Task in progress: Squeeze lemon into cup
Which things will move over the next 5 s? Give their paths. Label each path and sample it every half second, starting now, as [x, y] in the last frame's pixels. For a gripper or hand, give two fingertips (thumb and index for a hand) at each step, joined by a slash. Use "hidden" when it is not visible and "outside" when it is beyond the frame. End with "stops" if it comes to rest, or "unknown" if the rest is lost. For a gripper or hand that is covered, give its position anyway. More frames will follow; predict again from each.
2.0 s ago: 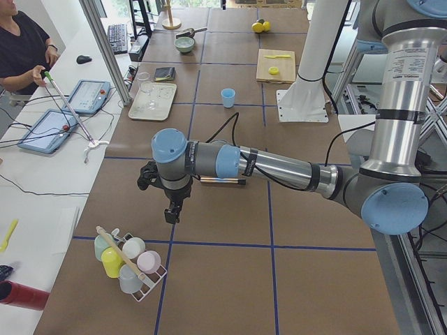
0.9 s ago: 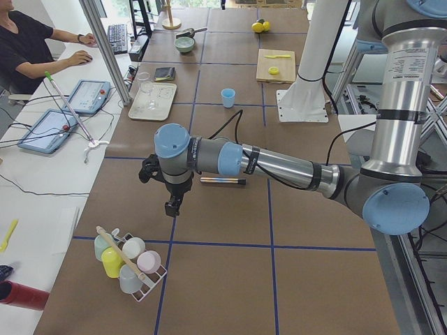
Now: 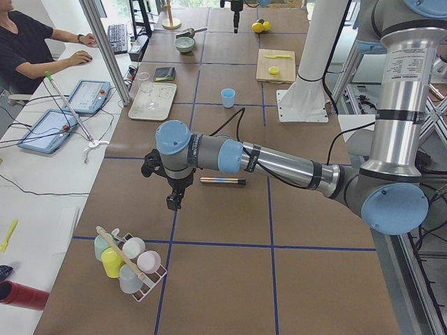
hand on the right: [92, 45]/[98, 43] [93, 45]/[99, 43] [100, 41]/[107, 38] [108, 37]/[115, 34] [112, 35]/[120, 31] [112, 35]/[121, 31] [112, 35]/[121, 31] [112, 35]/[121, 31] [112, 35]/[120, 31] [111, 38]/[119, 35] [109, 43]/[117, 42]
robot's left gripper: [178, 207]/[189, 185] [179, 206]/[190, 183] [178, 202]/[190, 180] [179, 202]/[190, 180] [179, 201]/[190, 179] [179, 199]/[191, 177] [179, 198]/[191, 176] [179, 197]/[191, 176] [181, 197]/[193, 175] [185, 196]/[196, 174] [185, 196]/[197, 174]
robot's right gripper: [237, 36]/[237, 31] [254, 57]/[255, 51] [262, 72]/[263, 65] [264, 75]/[266, 68] [269, 75]/[270, 67] [272, 75]/[273, 67] [274, 76]/[275, 68] [274, 75]/[274, 70] [274, 73]/[275, 69] [274, 70]/[274, 66] [266, 69]/[268, 65]

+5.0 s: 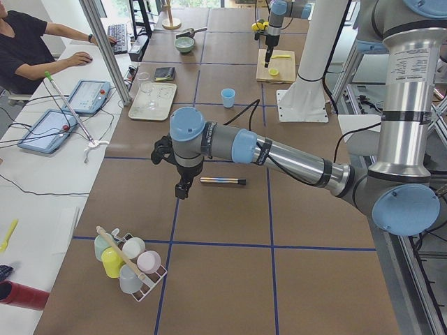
yellow lemon slice: [266, 66] [246, 74] [230, 81] [224, 88] hidden hidden hidden hidden hidden hidden hidden
hand on the left: [87, 56]/[93, 59] [87, 56]/[93, 59] [87, 56]/[93, 59] [87, 56]/[93, 59] [87, 56]/[93, 59] [87, 56]/[93, 59] [87, 56]/[93, 59] [76, 52]/[82, 52] [65, 51]/[71, 50] [57, 61]/[62, 62] [49, 71]/[53, 73]
hand on the right: [109, 43]/[117, 42] [108, 44]/[116, 42] [107, 45]/[115, 43] [107, 45]/[115, 43] [106, 45]/[114, 43] [105, 45]/[112, 43] [103, 45]/[110, 44] [74, 52]/[79, 54] [52, 58]/[55, 61] outside outside
robot's left gripper: [185, 196]/[197, 174] [186, 196]/[197, 175] [186, 197]/[197, 175] [186, 197]/[197, 175] [186, 197]/[197, 175] [187, 198]/[197, 176] [193, 186]/[197, 167] [205, 184]/[207, 168] [208, 187]/[210, 173] [209, 188]/[211, 176] [209, 184]/[210, 179]
robot's right gripper: [266, 69]/[267, 65] [246, 77]/[249, 74] [228, 86]/[231, 83] [223, 92]/[228, 88] [225, 94]/[230, 89] [227, 89]/[233, 84] [228, 66]/[233, 60] [225, 53]/[229, 47] stops

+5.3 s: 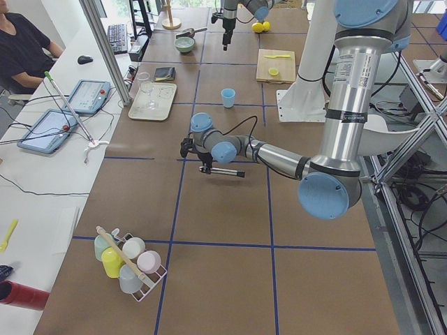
steel muddler with black tip: [222, 171] [220, 123] [218, 76] [219, 63] [221, 68] [222, 75] [223, 82] [223, 75] [223, 68] [221, 62] [212, 75]
robot's left gripper: [208, 172]/[209, 167] [209, 123]/[211, 118] [215, 70]/[218, 66] [209, 51]/[212, 48] [213, 61]/[216, 58] [215, 69]/[218, 65] [217, 75]/[220, 72] [219, 78]/[222, 75] [220, 69]/[223, 66] [216, 52]/[220, 50] [206, 61]/[209, 59]
robot's right gripper: [226, 52]/[229, 46] [225, 50]/[229, 44] [224, 47]/[228, 41] [223, 43]/[227, 37] stops

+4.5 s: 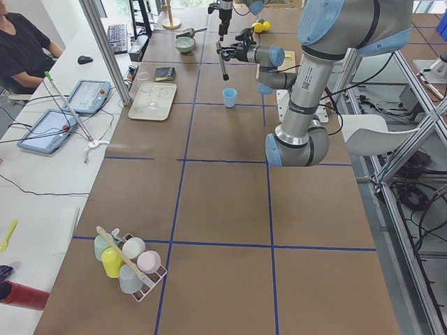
steel muddler with black tip: [222, 61] [213, 74] [204, 87] [199, 112] [196, 141] [206, 168] [210, 184] [213, 186] [216, 187] stops
robot's left gripper: [217, 52]/[220, 50] [207, 60]/[210, 58] [198, 77]/[201, 74] [188, 102]/[191, 99] [184, 139]/[186, 135] [191, 171]/[192, 166] [196, 187]/[196, 182] [199, 189]/[200, 184] [203, 189]/[204, 184] [203, 191]/[204, 186] [202, 193]/[204, 182]

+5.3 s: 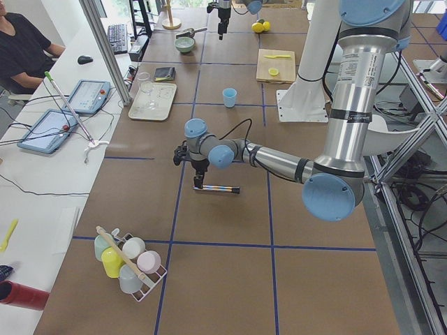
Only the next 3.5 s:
robot's left gripper: [200, 188]/[205, 173] [186, 206]/[195, 187] [184, 235]/[193, 211] [191, 239]/[198, 214] [190, 242]/[198, 217] [195, 243]/[202, 217] stops
robot's right gripper: [221, 41]/[225, 35] [216, 29]/[219, 23] [215, 17]/[216, 12] [217, 14]/[217, 8] [218, 14]/[218, 8] [220, 14]/[220, 8] stops

